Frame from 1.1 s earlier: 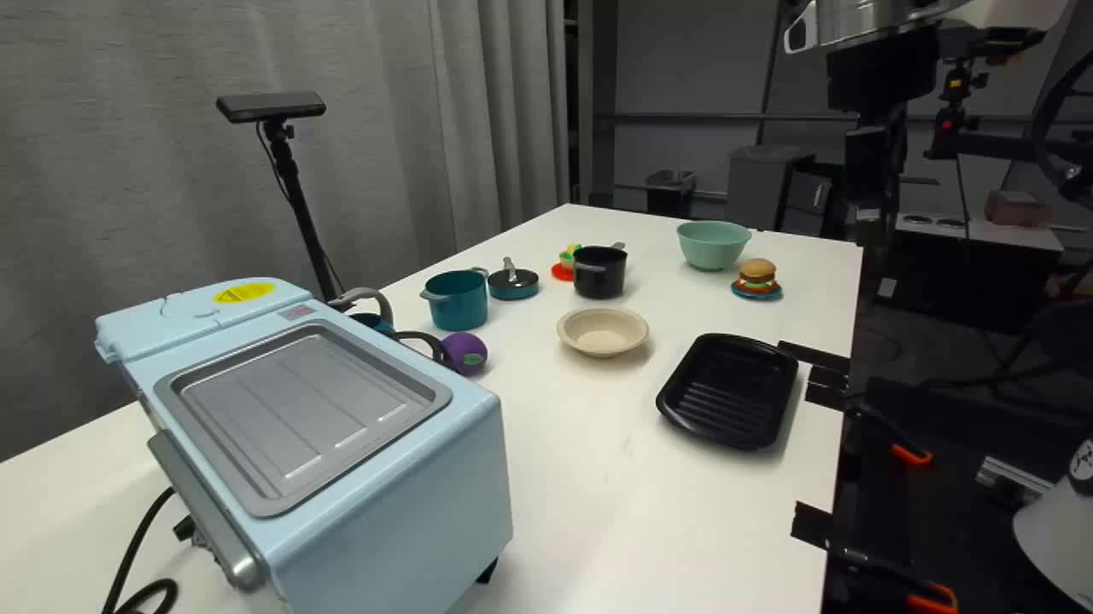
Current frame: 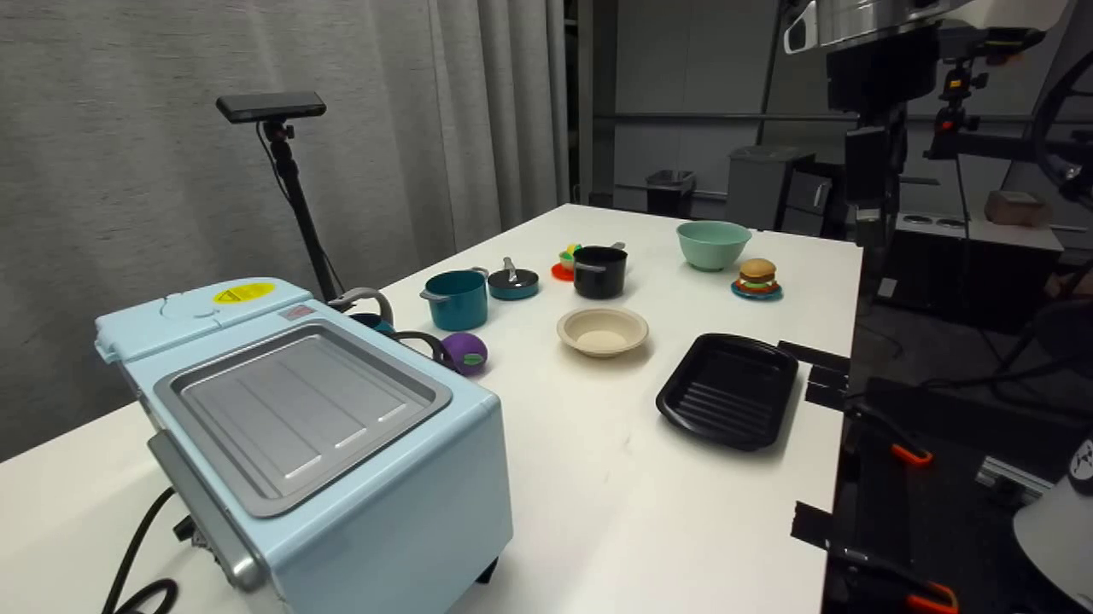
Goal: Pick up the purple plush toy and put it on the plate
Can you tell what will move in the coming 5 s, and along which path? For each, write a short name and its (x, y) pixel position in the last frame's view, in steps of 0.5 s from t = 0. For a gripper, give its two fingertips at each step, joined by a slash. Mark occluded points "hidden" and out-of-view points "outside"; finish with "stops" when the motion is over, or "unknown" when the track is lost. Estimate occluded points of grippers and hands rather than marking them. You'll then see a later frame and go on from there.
gripper: (883, 211)/(869, 241) (883, 211)/(869, 241) (860, 201)/(842, 228) (754, 176)/(724, 196) (626, 193)/(585, 209) (538, 232)/(488, 248) (495, 277)/(443, 296) (490, 309)/(441, 333) (484, 321)/(438, 345) (472, 337)/(433, 357) (458, 337)/(442, 346)

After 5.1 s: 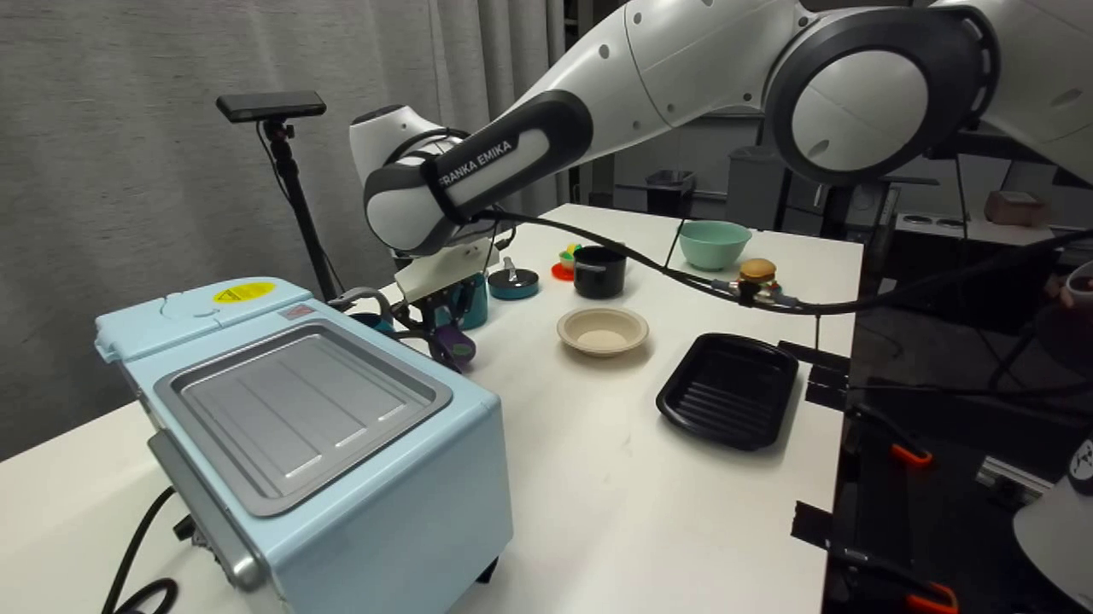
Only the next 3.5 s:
purple plush toy: (453, 348) (458, 281) (509, 243) (566, 253) (591, 281) (595, 307) (594, 328) (593, 333)
gripper: (457, 334)/(441, 342) (458, 271)/(446, 275) (511, 227)/(499, 230) (575, 243)/(565, 247) (595, 276)/(586, 280) (597, 301)/(588, 306) (603, 303)/(577, 321) (604, 297)/(566, 323)

